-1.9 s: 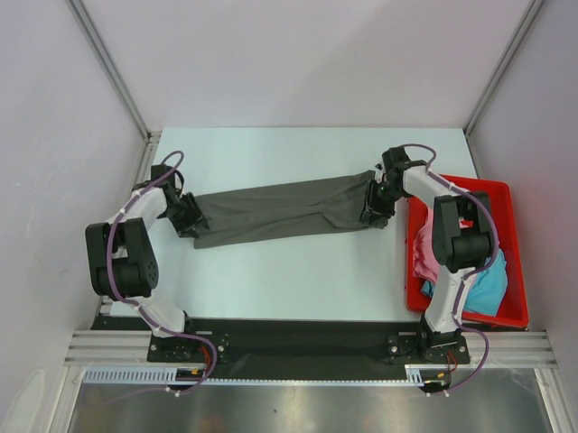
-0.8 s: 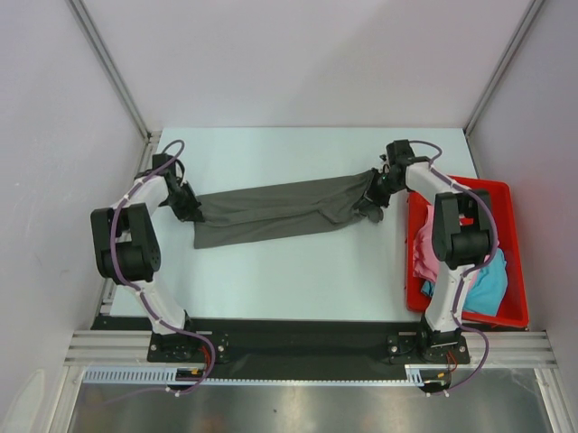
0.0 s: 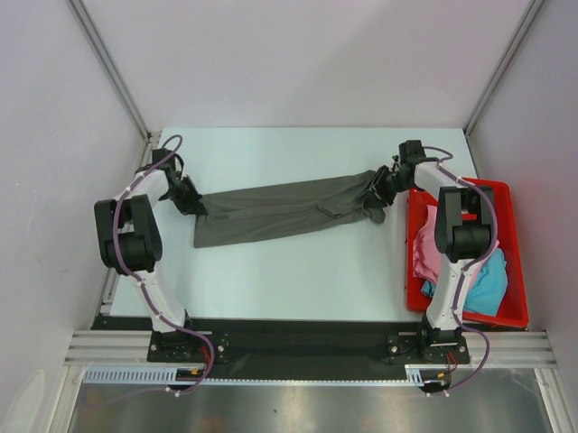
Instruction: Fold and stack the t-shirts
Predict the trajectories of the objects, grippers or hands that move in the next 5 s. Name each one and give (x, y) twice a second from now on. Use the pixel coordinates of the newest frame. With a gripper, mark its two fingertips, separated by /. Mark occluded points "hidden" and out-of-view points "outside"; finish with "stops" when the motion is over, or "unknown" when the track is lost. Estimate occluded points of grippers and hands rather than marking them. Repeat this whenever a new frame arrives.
robot's left gripper: (206, 212)/(206, 212) (196, 217)/(203, 211) (214, 220)/(214, 220) (219, 227)/(219, 227) (219, 228)/(219, 228) (212, 221)/(216, 217) (213, 221)/(220, 216) (204, 237)/(212, 229) (205, 243)/(210, 236) (205, 243)/(209, 238) (195, 246)/(204, 236)
robot's right gripper: (357, 200)/(361, 205) (354, 196)/(365, 202) (313, 210)/(313, 210) (318, 213)/(318, 213) (314, 199)/(314, 199) (317, 199)/(317, 199) (344, 188)/(358, 191) (370, 215)/(385, 221) (374, 222)/(384, 226) (388, 223)/(388, 223) (383, 204)/(400, 208)

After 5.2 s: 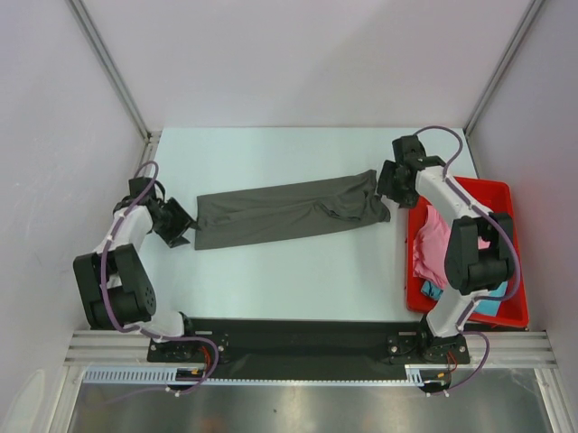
dark grey t-shirt: (289, 210) (289, 210) (289, 210) (287, 208) (293, 206) (302, 210) (301, 216) (299, 216) (299, 215) stops
robot's left gripper: (189, 241)/(200, 229) (191, 252)/(203, 241) (195, 254)/(205, 245) (202, 248)/(202, 248) (237, 264)/(237, 264) (291, 299)/(299, 296) (282, 251)/(300, 245) (225, 274)/(242, 264) (226, 278)/(244, 267) (235, 277)/(251, 266) (246, 272)/(255, 264)
robot's right gripper: (379, 199)/(399, 206) (368, 215)/(385, 228) (368, 210)/(381, 225) (373, 214)/(377, 219) (362, 179)/(364, 181) (342, 157)/(346, 160) (344, 153)/(357, 160) (345, 155)/(356, 161) (342, 148)/(342, 148) (340, 140)/(350, 149) (354, 173)/(364, 182)

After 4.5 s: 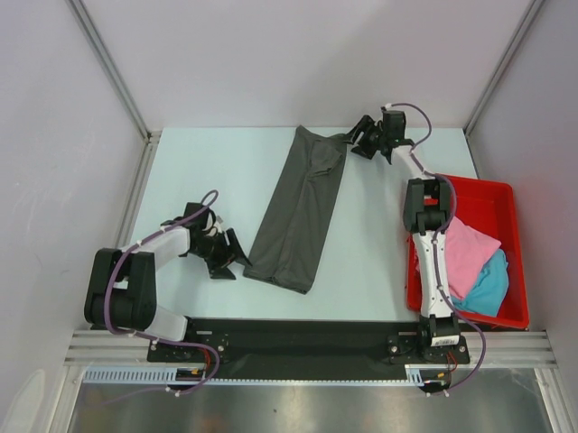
dark grey t-shirt: (299, 210) (299, 210) (302, 219) (303, 229) (303, 229) (302, 230) (302, 231) (302, 231) (302, 231) (302, 228) (303, 216)
robot's left gripper: (235, 276)/(251, 266) (247, 272)/(255, 265) (262, 288)/(262, 288) (256, 305)/(268, 298) (272, 285)/(276, 283) (270, 303)/(271, 303) (265, 295)/(269, 294) (257, 304)/(264, 301) (259, 305)/(270, 300) (266, 302)/(274, 299) (271, 302)/(271, 302)
robot's right gripper: (342, 141)/(353, 150) (352, 178)/(361, 186) (329, 239)/(341, 245) (333, 284)/(340, 286) (306, 298)/(306, 298) (300, 311)/(300, 311) (314, 308)/(314, 308) (329, 311)/(337, 312) (331, 302)/(343, 306) (325, 304)/(334, 307) (330, 305)/(330, 305)

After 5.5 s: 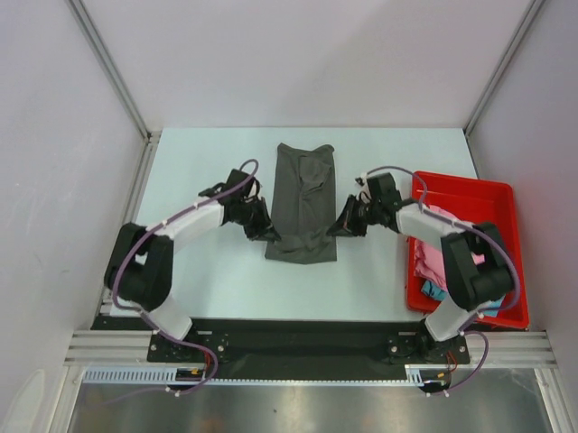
robot's left gripper: (279, 239)/(279, 239) (281, 213)/(281, 213) (275, 210)/(283, 206) (286, 210)/(291, 209) (296, 229)/(300, 228) (292, 216)/(296, 214) (292, 190)/(298, 187) (286, 185)/(294, 182) (284, 216)/(288, 215) (274, 227)/(281, 225) (284, 241)/(286, 240)
robot's right gripper: (328, 234)/(328, 234) (328, 209)/(328, 209) (328, 205)/(331, 207) (318, 219)/(327, 219) (314, 228)/(321, 228) (315, 217)/(322, 217) (311, 202)/(318, 203) (321, 170)/(331, 170) (319, 201)/(321, 201) (312, 224)/(312, 224) (294, 246)/(294, 246)

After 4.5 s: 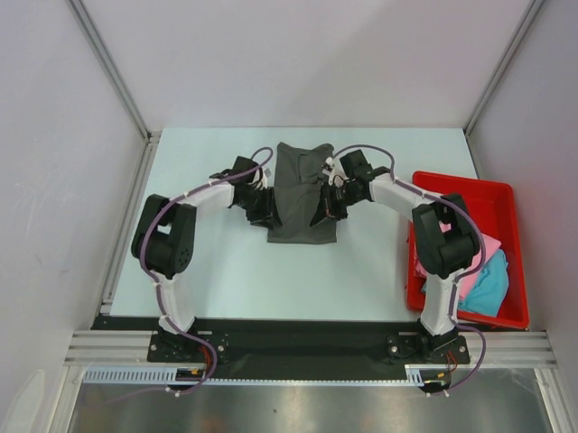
dark grey t-shirt: (303, 195) (303, 195) (303, 196) (303, 196) (303, 196) (303, 196) (303, 196) (306, 217) (309, 241) (311, 242) (310, 225)
robot's left gripper: (274, 226)/(281, 224) (284, 246)/(285, 246) (284, 250)/(285, 249) (269, 248)/(281, 243) (256, 246)/(266, 240) (264, 244)/(271, 238) (270, 243)/(273, 240) (272, 253)/(272, 253) (278, 304)/(278, 304) (281, 287)/(281, 287) (281, 233)/(281, 233)
robot's right gripper: (311, 226)/(311, 226) (294, 247)/(294, 247) (323, 252)/(323, 252) (343, 251)/(351, 255) (327, 240)/(336, 246) (330, 239)/(338, 245) (329, 237)/(334, 242) (335, 250)/(335, 250) (351, 297)/(351, 297) (352, 281)/(352, 281) (344, 226)/(344, 226)

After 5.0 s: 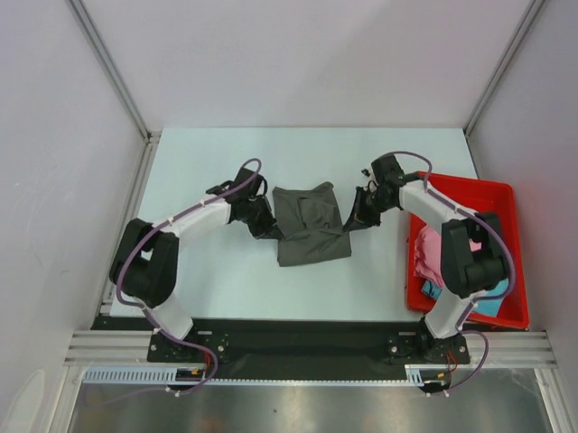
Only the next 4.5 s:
dark grey t-shirt: (310, 226) (308, 215) (306, 206) (305, 202) stops
robot's left gripper: (282, 237)/(282, 237) (278, 199)/(278, 199) (272, 192)/(272, 192) (268, 185)/(271, 182) (268, 167)/(271, 165) (305, 190)/(305, 190) (297, 182)/(298, 181) (294, 172)/(296, 170) (308, 225)/(308, 225) (310, 203)/(311, 202)
robot's right gripper: (345, 230)/(345, 230) (334, 190)/(334, 190) (328, 182)/(328, 182) (327, 172)/(329, 174) (334, 159)/(340, 165) (307, 182)/(307, 182) (316, 171)/(317, 172) (328, 164)/(329, 166) (327, 217)/(327, 217) (323, 200)/(323, 200)

